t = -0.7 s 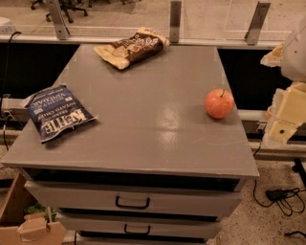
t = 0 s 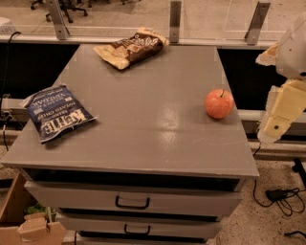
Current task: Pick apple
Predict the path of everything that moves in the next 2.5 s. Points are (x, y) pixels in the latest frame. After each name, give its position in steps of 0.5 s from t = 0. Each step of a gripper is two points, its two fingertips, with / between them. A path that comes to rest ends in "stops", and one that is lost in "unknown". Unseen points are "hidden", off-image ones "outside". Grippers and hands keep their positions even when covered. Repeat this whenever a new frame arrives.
red apple: (219, 104) (219, 104) (219, 104) (219, 104) (218, 99) (202, 95)
robot gripper: (264, 141)/(257, 61) (249, 128)/(245, 62) (230, 121)/(231, 69) (220, 119)/(224, 79) (213, 111)/(216, 89) (199, 107)/(201, 85)

